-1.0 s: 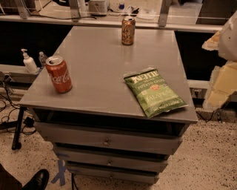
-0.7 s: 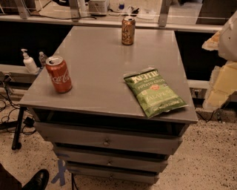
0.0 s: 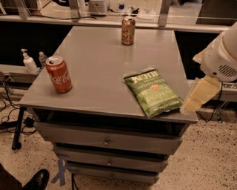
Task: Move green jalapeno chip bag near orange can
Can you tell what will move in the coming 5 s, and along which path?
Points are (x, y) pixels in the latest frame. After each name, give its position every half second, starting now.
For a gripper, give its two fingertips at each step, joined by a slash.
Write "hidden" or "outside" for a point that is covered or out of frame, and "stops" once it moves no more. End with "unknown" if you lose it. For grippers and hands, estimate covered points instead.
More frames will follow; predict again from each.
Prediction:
green jalapeno chip bag: (154, 92) (154, 92) (154, 92) (152, 89) (152, 86) (152, 84) (154, 73) (162, 55) (164, 53) (166, 50) (168, 48)
robot gripper with yellow fingers: (184, 112)/(194, 59) (173, 113)/(188, 68) (162, 114)/(182, 77) (160, 108)/(172, 87) (160, 104)/(166, 95) (164, 97)/(167, 92) (168, 84)/(170, 81) (176, 65)/(177, 62) (176, 63)/(178, 60) (178, 58)/(179, 55) (179, 55)/(180, 52)

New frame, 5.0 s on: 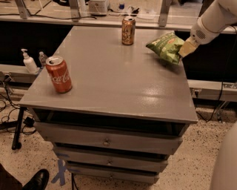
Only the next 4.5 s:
green jalapeno chip bag: (168, 48) (163, 46) (157, 45) (151, 45) (145, 44) (143, 44) (145, 46) (146, 48) stops
robot gripper with yellow fingers: (179, 55)/(180, 52) (175, 52)/(176, 50) (169, 50)/(170, 48) (163, 49)/(164, 47) (157, 49)/(158, 46) (155, 48)/(156, 46) (152, 52)/(159, 39) (152, 54)/(166, 30) (158, 51)/(177, 23) (168, 45)/(191, 16)

